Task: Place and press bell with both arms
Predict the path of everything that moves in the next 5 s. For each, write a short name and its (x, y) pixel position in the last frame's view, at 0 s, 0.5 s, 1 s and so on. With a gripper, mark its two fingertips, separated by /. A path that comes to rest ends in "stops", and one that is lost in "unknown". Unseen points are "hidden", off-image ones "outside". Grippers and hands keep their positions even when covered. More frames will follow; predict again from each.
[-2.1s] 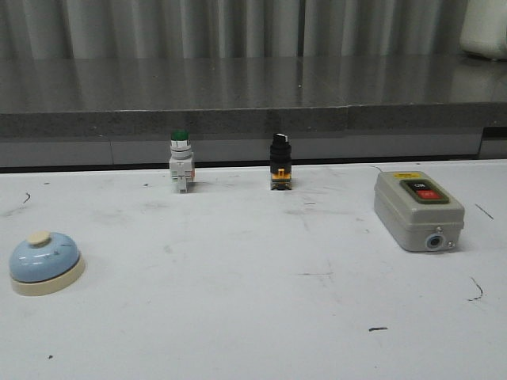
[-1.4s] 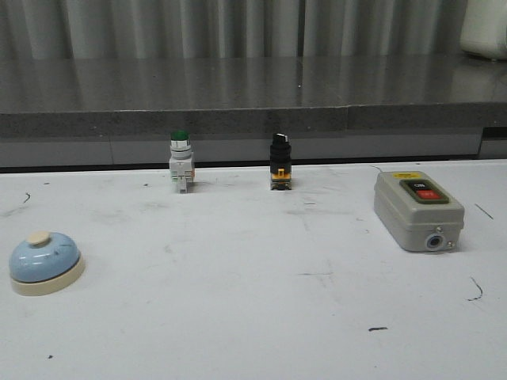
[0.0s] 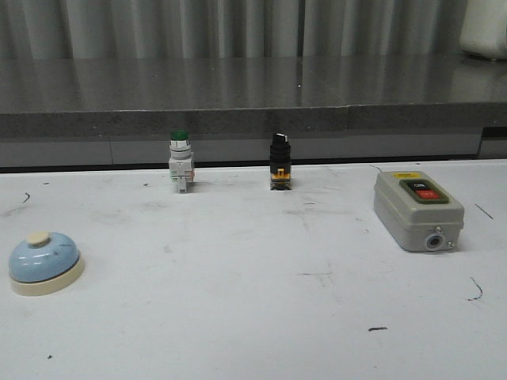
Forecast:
blue bell with cream base: (46, 264) (46, 264) (46, 264) (45, 264) (93, 237) (194, 231) (221, 233) stops
robot's left gripper: outside outside outside/(41, 220) (15, 278)/(73, 286) (46, 262)/(85, 270) (202, 234)/(235, 247) (200, 230)/(245, 248) (33, 178)/(79, 181) outside outside outside
robot's right gripper: outside outside outside outside outside outside outside outside outside outside (425, 111)/(425, 111)

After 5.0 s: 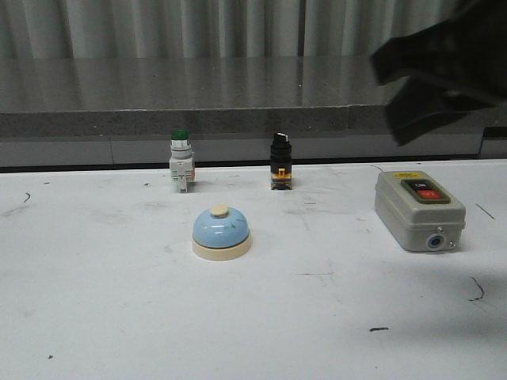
robot's right gripper: (399, 117)/(399, 117) (227, 167)/(227, 167) (207, 200)/(207, 200) (261, 90)/(261, 90) outside outside outside outside outside outside outside

